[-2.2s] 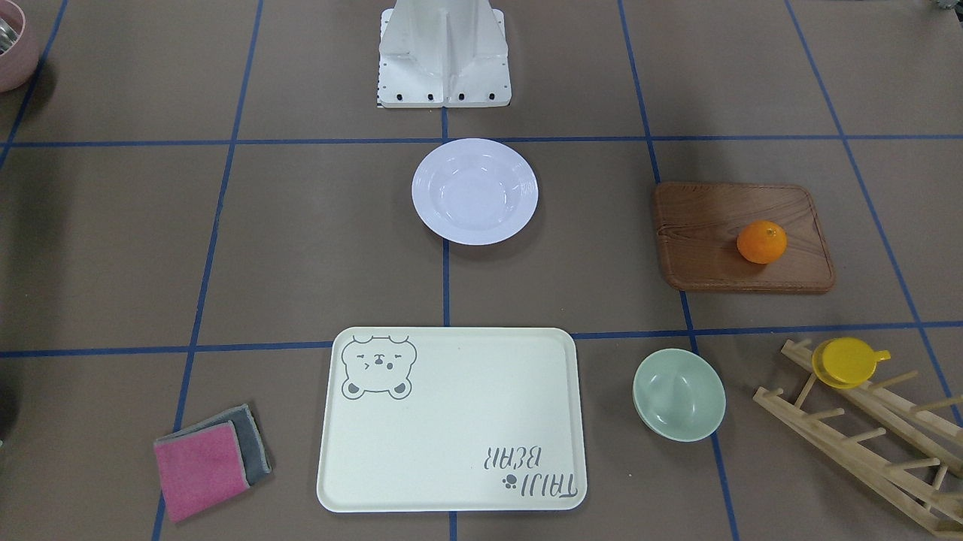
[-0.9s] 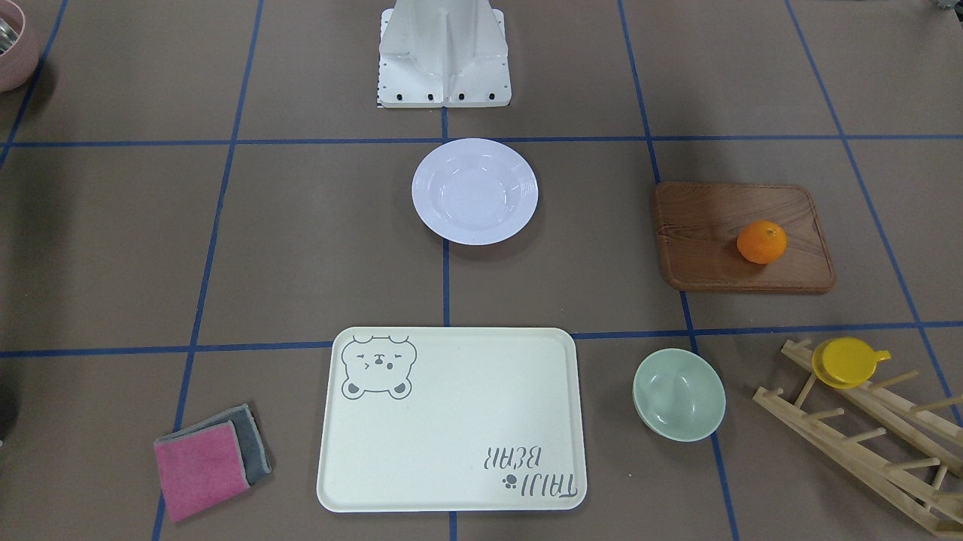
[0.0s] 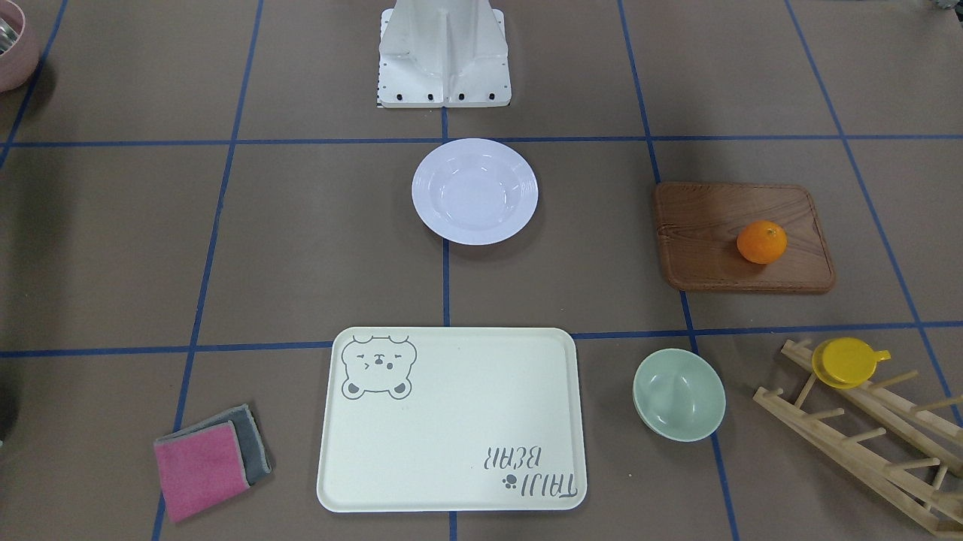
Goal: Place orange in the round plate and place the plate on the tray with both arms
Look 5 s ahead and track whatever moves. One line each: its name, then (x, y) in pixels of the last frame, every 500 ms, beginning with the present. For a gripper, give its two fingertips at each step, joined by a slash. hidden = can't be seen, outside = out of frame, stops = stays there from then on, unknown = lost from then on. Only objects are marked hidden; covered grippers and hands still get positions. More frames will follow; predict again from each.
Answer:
orange: (761, 242) (761, 242) (761, 242) (761, 242) (761, 242) (761, 242) (760, 241) (756, 239) (653, 214) (560, 195) (524, 195)
robot's left gripper: outside outside (936, 227)/(882, 208) (852, 243)/(800, 230) (810, 245)/(760, 233) (792, 241)/(742, 229) (785, 241)/(736, 229) (771, 240)/(736, 231) (702, 220)/(666, 211) (544, 183)/(507, 175) (489, 191)/(454, 185)

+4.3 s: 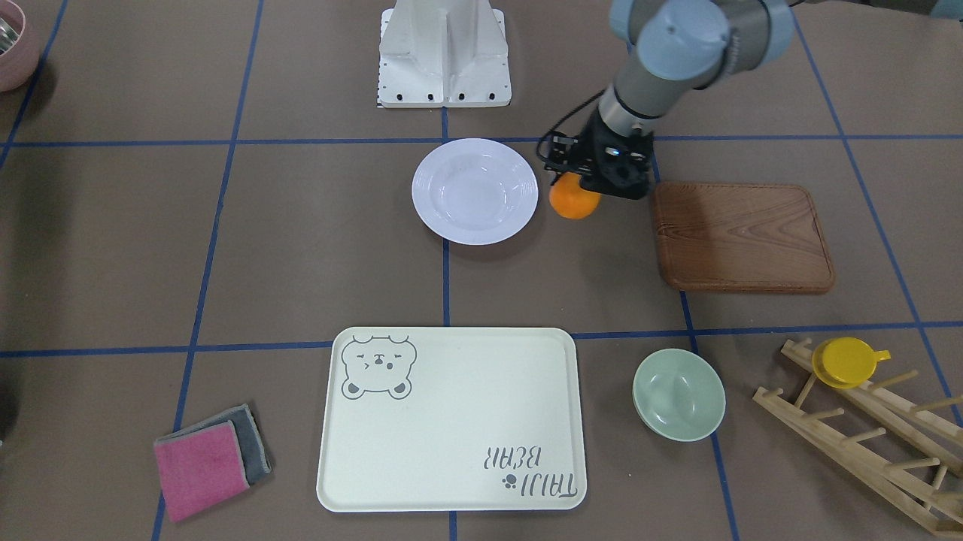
orange: (573, 195) (538, 195) (502, 195) (472, 196) (476, 200) (479, 203) (474, 202) stops
robot's left gripper: (597, 191)/(559, 183) (497, 189)/(461, 183) (489, 189)/(455, 183) (489, 187)/(454, 180) (512, 170)/(461, 158) (552, 174)/(497, 162) (623, 209)/(565, 195) (680, 227)/(620, 213) (719, 235)/(658, 219) (828, 264)/(764, 241) (881, 275)/(815, 249)
robot's right gripper: outside outside outside outside outside (83, 266)/(32, 280) (237, 232)/(201, 246) (337, 199)/(310, 212) (400, 145)/(375, 162) (418, 127)/(394, 145) (429, 134)/(406, 151)

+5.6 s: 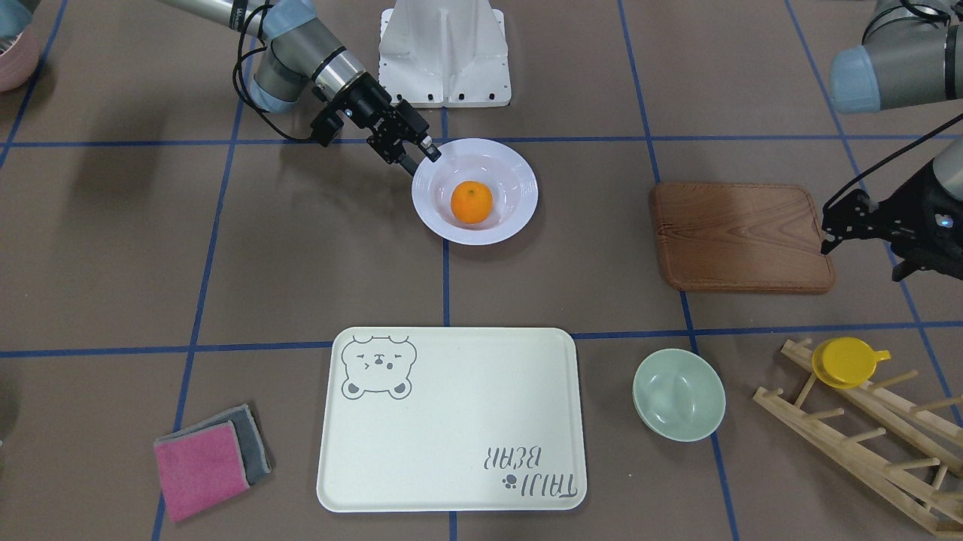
orange: (471, 201) (472, 202) (473, 203) (477, 205) (481, 210) (475, 263) (464, 338) (454, 406) (455, 411) stops
white round plate: (474, 191) (475, 192) (476, 193) (479, 193) (482, 196) (477, 247) (467, 319) (459, 385) (460, 391) stops
robot's left gripper: (892, 276)/(826, 251) (897, 277)/(830, 251) (902, 276)/(835, 251) (909, 276)/(840, 251) (911, 276)/(842, 250) (931, 275)/(862, 247) outside/(905, 245) outside/(914, 240) stops
robot's right gripper: (433, 152)/(413, 166) (426, 166)/(411, 176) (428, 169)/(416, 177) (425, 175)/(420, 178) (424, 175)/(423, 176) (418, 198)/(417, 199) (403, 262)/(403, 262) (404, 331)/(404, 331) (405, 345)/(405, 345) (408, 342)/(405, 341) (400, 291)/(393, 292)

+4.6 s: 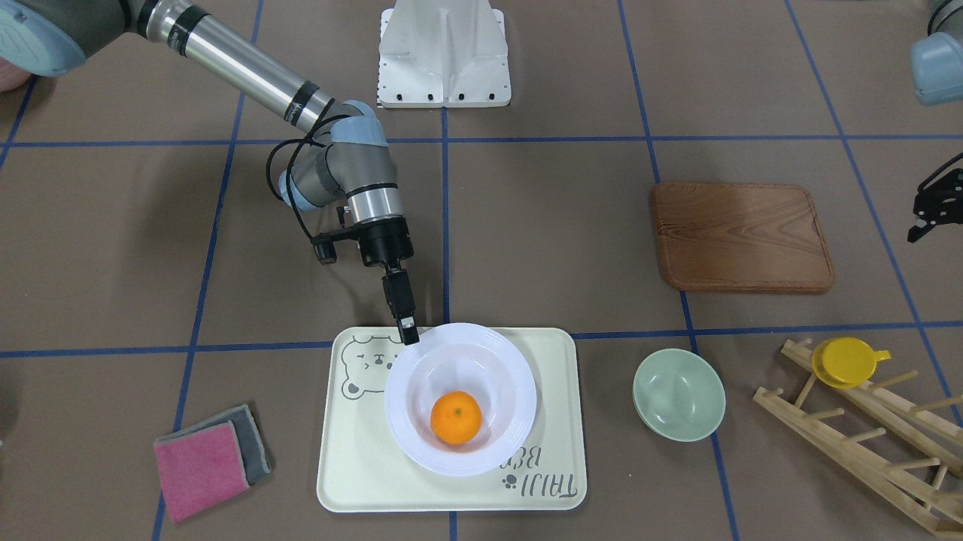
robot's left gripper: outside/(914, 239) outside/(914, 239) outside/(914, 239) outside/(914, 234) outside/(915, 231) outside/(921, 227) outside/(958, 221) outside/(960, 216) outside/(959, 210) outside outside
robot's right gripper: (407, 337)/(403, 334) (401, 285)/(392, 287) (390, 272)/(357, 282) (249, 302)/(199, 321) (72, 293)/(8, 319) outside outside outside outside outside outside

